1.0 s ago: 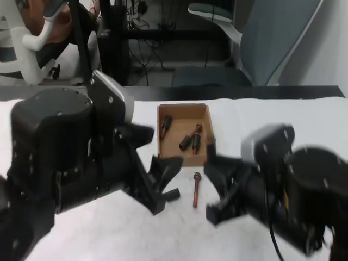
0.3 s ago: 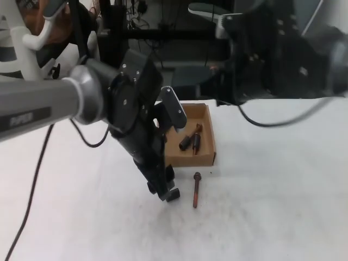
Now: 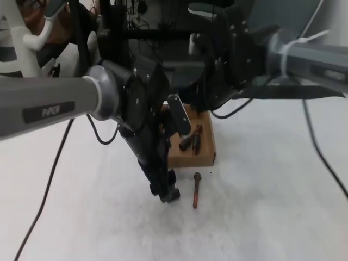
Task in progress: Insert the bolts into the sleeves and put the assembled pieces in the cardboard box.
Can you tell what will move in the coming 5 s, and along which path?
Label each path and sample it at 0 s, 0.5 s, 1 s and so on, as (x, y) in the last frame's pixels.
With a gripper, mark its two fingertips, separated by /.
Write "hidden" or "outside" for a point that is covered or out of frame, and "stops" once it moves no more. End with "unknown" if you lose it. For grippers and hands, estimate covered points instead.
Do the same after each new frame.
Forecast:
black sleeve: (171, 195) (172, 201) (173, 201) hidden (127, 107) hidden hidden hidden hidden hidden hidden
copper-colored bolt: (196, 189) (196, 189) (196, 189) (196, 189) (196, 189) (196, 189) (196, 189) (196, 189) (197, 184) (180, 98) hidden
left gripper: (173, 200)/(172, 175) (175, 210)/(174, 187) (178, 210)/(177, 191) (176, 193)/(172, 180) (148, 132)/(141, 121) (143, 95)/(138, 84) (140, 88)/(131, 78) (135, 89)/(122, 80) (135, 107)/(122, 98) (142, 164)/(132, 156) (166, 149)/(156, 139)
right gripper: (182, 101)/(190, 96) (186, 70)/(202, 67) outside outside (238, 126)/(251, 113) (217, 169)/(229, 162) (194, 189)/(213, 185) (190, 181)/(210, 177) (192, 175)/(202, 174) (175, 83)/(185, 79) (156, 58)/(165, 49)

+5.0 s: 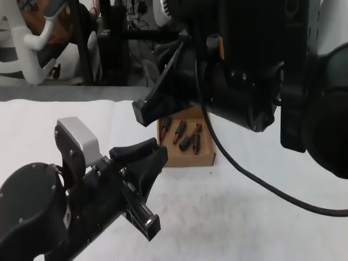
copper-colored bolt: hidden hidden hidden hidden (141, 85) (159, 108) (176, 131) (186, 144) stops
bolt with black sleeve: (196, 143) (196, 143) (196, 143) (196, 143) (196, 143) (199, 143) (201, 143) (205, 142) stops
left gripper: (166, 149)/(156, 139) (171, 126)/(160, 117) (173, 109)/(162, 100) (168, 105)/(156, 98) (151, 95)/(140, 88) (169, 113)/(156, 106) (187, 132)/(173, 124) (200, 110)/(184, 95) (104, 53)/(90, 23) (35, 85)/(27, 55) (34, 156)/(29, 150)
right gripper: (156, 58)/(165, 49) (152, 60)/(162, 50) (151, 58)/(160, 48) (149, 63)/(159, 54) (134, 91)/(153, 65) (185, 107)/(197, 85) (237, 123)/(242, 106) (275, 151)/(275, 134) outside (341, 212)/(343, 197) outside

